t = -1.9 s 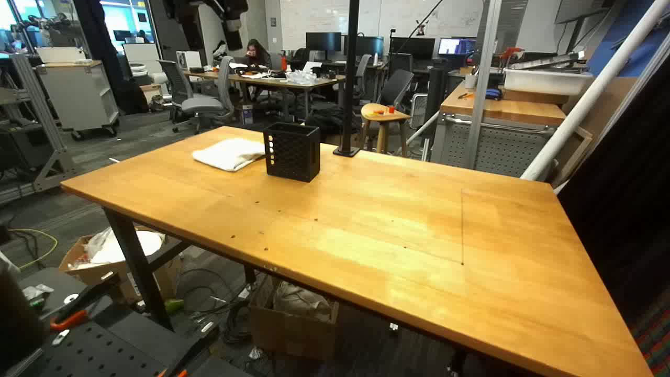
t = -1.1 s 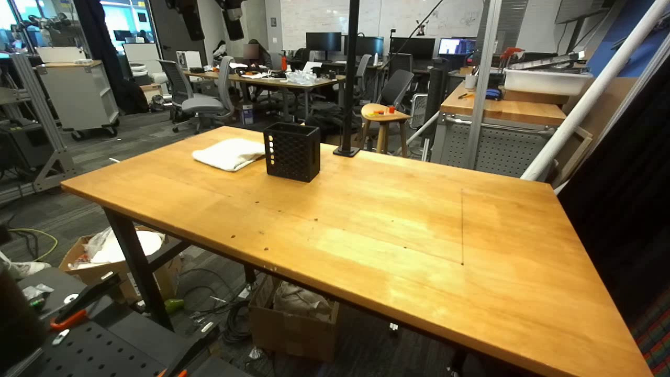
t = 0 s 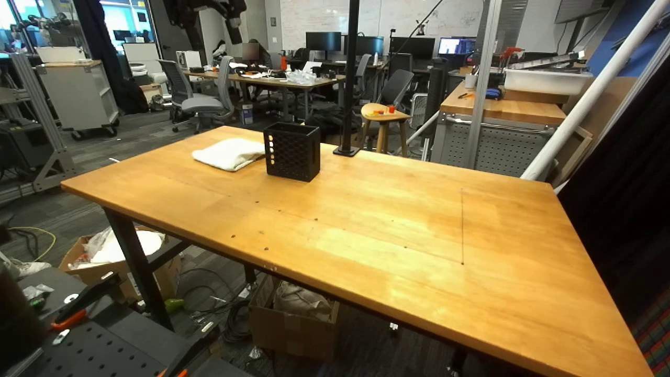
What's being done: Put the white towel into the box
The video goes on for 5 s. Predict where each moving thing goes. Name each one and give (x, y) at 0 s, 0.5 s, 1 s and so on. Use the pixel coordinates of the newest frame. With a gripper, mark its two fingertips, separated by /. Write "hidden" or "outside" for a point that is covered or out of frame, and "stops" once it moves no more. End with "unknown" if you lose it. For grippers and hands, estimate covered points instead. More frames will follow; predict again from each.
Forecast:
white towel: (228, 154) (228, 154) (228, 154) (228, 154) (228, 154) (228, 154) (228, 154) (228, 154) (229, 151) (232, 134) (254, 107)
gripper: (238, 43)/(202, 50) (239, 56)/(209, 65) (236, 73)/(209, 80) (244, 88)/(221, 93) (248, 115)/(227, 116) (244, 135)/(225, 132) (241, 156)/(223, 150) (237, 156)/(227, 152) (233, 146)/(229, 145) (241, 122)/(237, 122) (261, 85)/(256, 87)

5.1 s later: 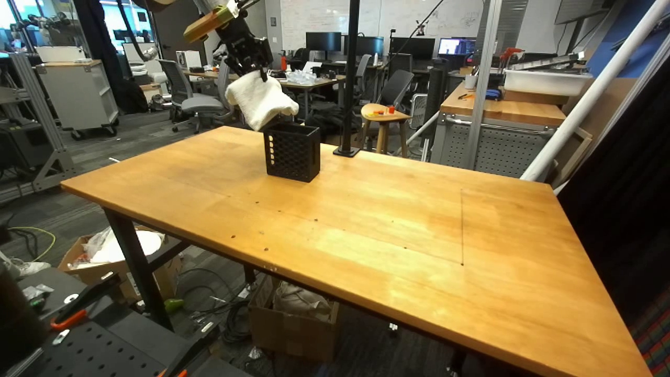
white towel: (261, 99) (275, 107) (284, 121) (292, 131) (293, 138) (286, 137) (277, 132) (268, 127) (263, 126) (266, 126) (269, 125)
black perforated box: (292, 152) (292, 152) (292, 152) (292, 152) (292, 152) (288, 150) (281, 148) (273, 146) stops
gripper: (267, 81)/(263, 83) (289, 84)/(284, 86) (292, 103)/(287, 105) (293, 117)/(288, 119) (296, 129)/(290, 130) (284, 129)/(278, 129) (277, 137)/(271, 137) (259, 141)/(254, 140) (261, 138)/(256, 137) (269, 126)/(263, 125) (286, 99)/(264, 99)

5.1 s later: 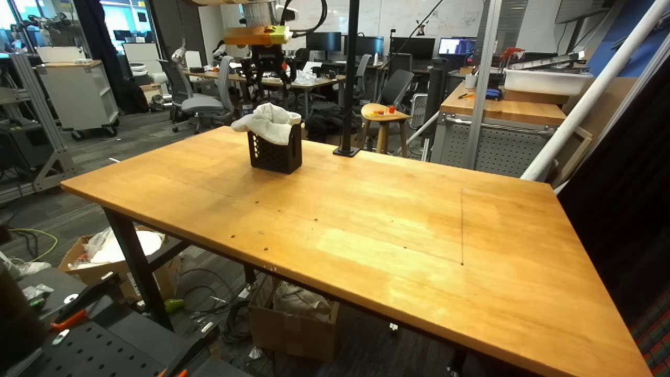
white towel: (269, 125) (269, 125) (267, 125) (263, 126) (260, 127) (244, 129) (244, 129) (256, 129) stops
black perforated box: (274, 146) (274, 146) (272, 146) (268, 146) (264, 146) (246, 144) (246, 143) (258, 143) stops
gripper: (287, 96)/(264, 97) (280, 96)/(274, 97) (273, 104)/(272, 104) (267, 119)/(267, 119) (261, 133)/(261, 133) (236, 145)/(235, 145) (237, 143)/(237, 143) (264, 116)/(263, 116) (266, 113)/(265, 113) (258, 127)/(257, 127) (255, 131)/(255, 131)

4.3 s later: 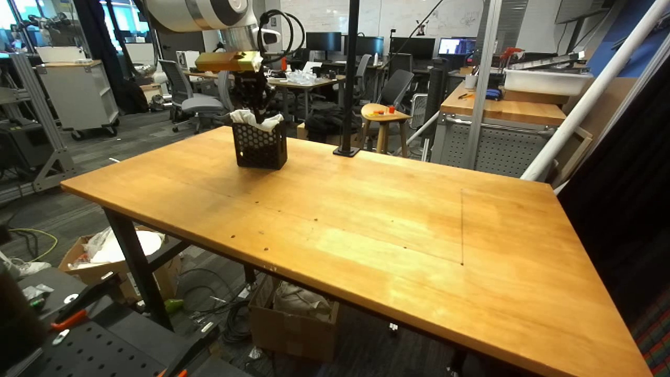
gripper: (261, 122)/(261, 122) (256, 131)/(255, 131) (255, 129)/(255, 129) (259, 122)/(259, 122) (263, 119)/(262, 119) (259, 117)/(259, 117) (257, 114)/(257, 114) (259, 116)/(258, 116) (261, 118)/(260, 118) (260, 128)/(260, 128) (256, 139)/(256, 139)

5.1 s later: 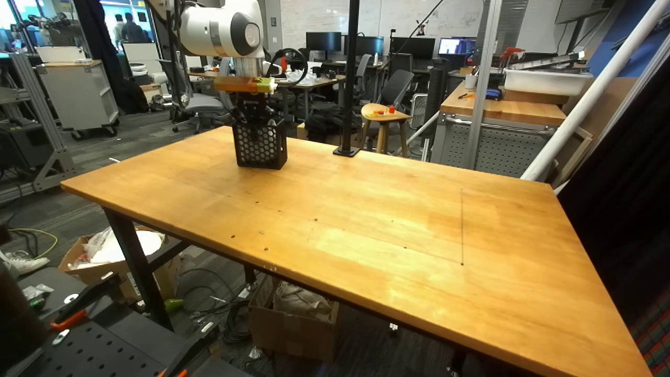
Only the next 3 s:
gripper: (256, 140)/(255, 140) (253, 142)/(253, 142) (252, 143)/(252, 143) (252, 148)/(251, 148) (253, 147)/(253, 147) (268, 123)/(268, 123) (282, 102)/(275, 102)

